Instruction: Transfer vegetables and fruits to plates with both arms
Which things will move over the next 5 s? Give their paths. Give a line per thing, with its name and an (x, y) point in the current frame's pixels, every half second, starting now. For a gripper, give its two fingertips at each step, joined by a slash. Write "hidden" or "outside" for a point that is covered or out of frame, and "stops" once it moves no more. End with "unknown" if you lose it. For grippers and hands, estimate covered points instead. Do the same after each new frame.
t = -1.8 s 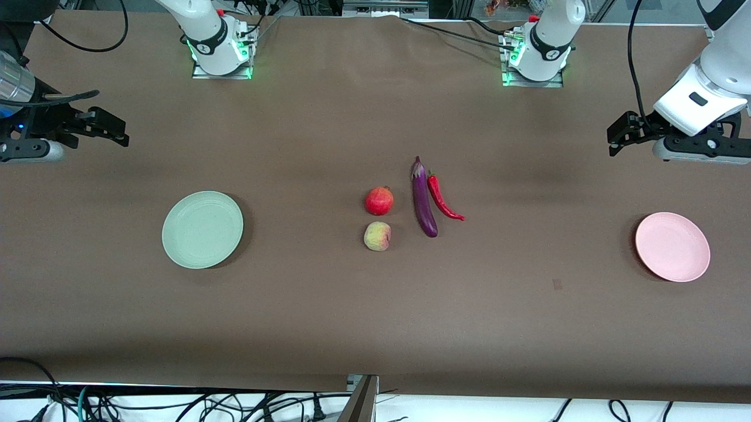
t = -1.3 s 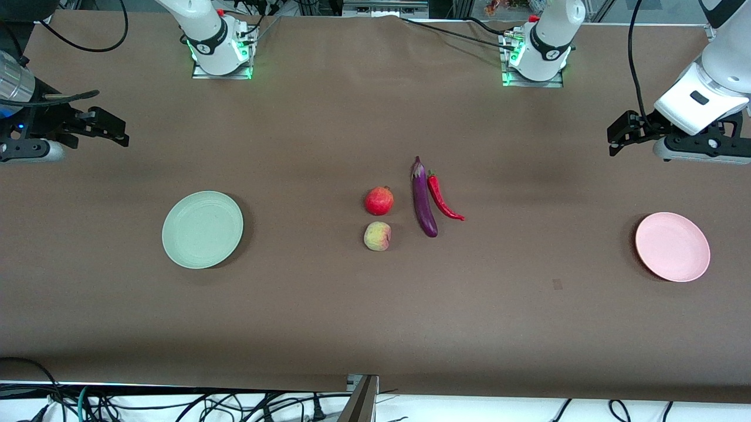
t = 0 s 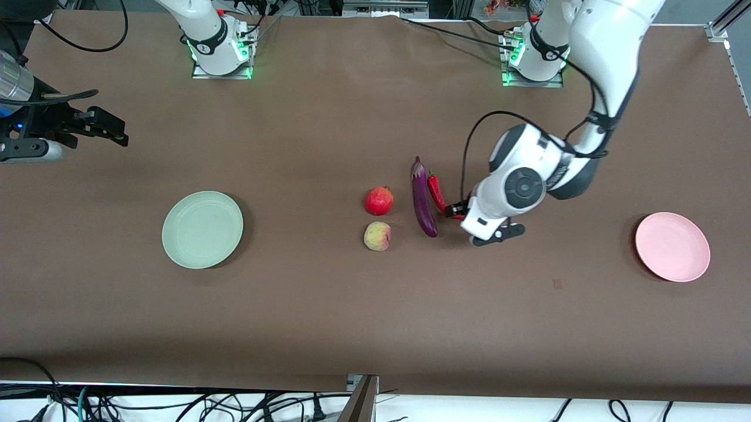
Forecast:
red chili pepper: (442, 199) (442, 199) (442, 199) (445, 199) (459, 198) hidden hidden hidden (658, 239) hidden (658, 239)
red pomegranate: (379, 200) (379, 200) (379, 200) (379, 200) (379, 200) (379, 200) (379, 200) (379, 200) (379, 200) (361, 203) (295, 210)
robot's left gripper: (451, 211)/(482, 202) (433, 212)/(460, 201) (438, 211)/(456, 203) (443, 207)/(449, 204) (466, 208)/(471, 207) (542, 216)/(548, 217) (648, 230)/(654, 232) (654, 241)/(664, 246) (644, 234)/(676, 252) (617, 214)/(649, 237) (526, 206)/(557, 220)
robot's right gripper: (79, 144)/(125, 143) (79, 145)/(125, 143) (79, 148)/(125, 147) (97, 165)/(141, 163) (148, 179)/(188, 175) (276, 191)/(311, 197) (341, 191)/(371, 202) (361, 191)/(389, 201) (364, 192)/(391, 202) (365, 196)/(386, 204) (269, 201)/(296, 205)

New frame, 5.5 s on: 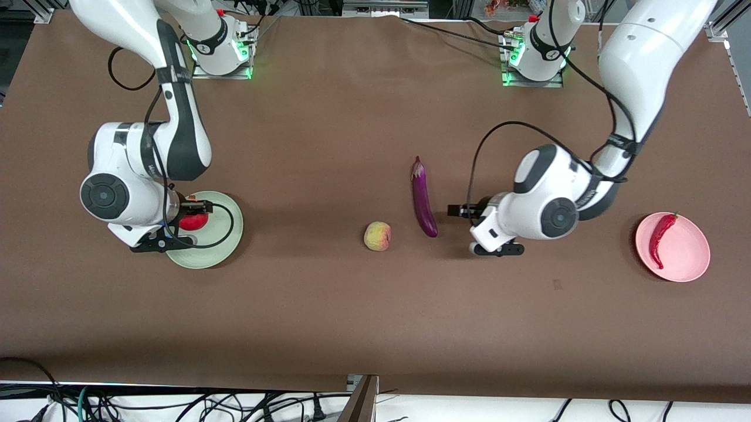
purple eggplant: (422, 199) (422, 199) (423, 199) (449, 204) (504, 215) (576, 226) (651, 237) (683, 241) (682, 235) stops
yellow-pink peach: (377, 236) (377, 236) (377, 236) (377, 236) (377, 236) (377, 236) (377, 236) (377, 236) (377, 240) (331, 240) (262, 238)
robot's left gripper: (452, 210)/(482, 211) (420, 207)/(449, 205) (411, 205)/(437, 203) (421, 206)/(433, 204) (493, 213)/(505, 213) (563, 225)/(576, 228) (650, 231)/(664, 238) (693, 243)/(707, 251) (672, 238)/(702, 256) (665, 231)/(704, 251) (621, 201)/(660, 220)
robot's right gripper: (176, 212)/(204, 210) (185, 214)/(211, 213) (184, 218)/(208, 217) (183, 218)/(214, 218) (217, 213)/(249, 220) (321, 208)/(348, 225) (361, 222)/(388, 236) (365, 225)/(392, 235) (374, 228)/(393, 234) (337, 230)/(358, 236) (243, 229)/(266, 230)

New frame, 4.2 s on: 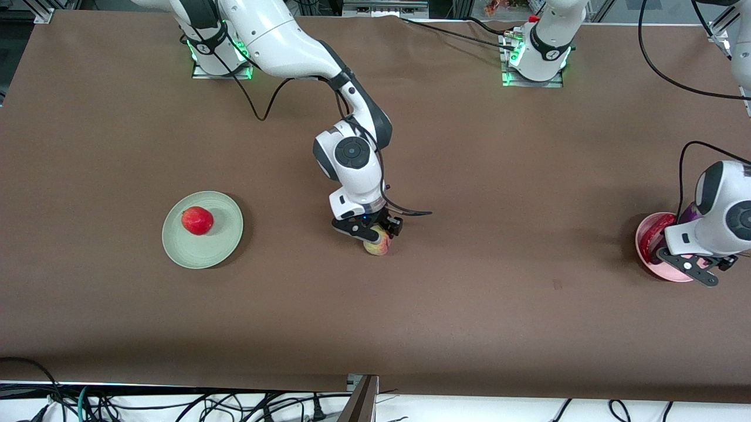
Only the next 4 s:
yellow-pink peach: (377, 241) (308, 239) (239, 237) (217, 234) stops
robot's left gripper: (672, 240)/(707, 260) (653, 220)/(692, 241) (595, 195)/(635, 209) (576, 190)/(620, 185) (602, 183)/(645, 179) (611, 172)/(656, 170) (606, 169)/(651, 168) stops
robot's right gripper: (371, 229)/(390, 236) (305, 231)/(327, 236) (220, 227)/(243, 227) (203, 224)/(224, 222) (191, 222)/(224, 221) (148, 183)/(186, 179) (109, 150)/(151, 144) (104, 142)/(147, 137) (102, 142)/(146, 137)

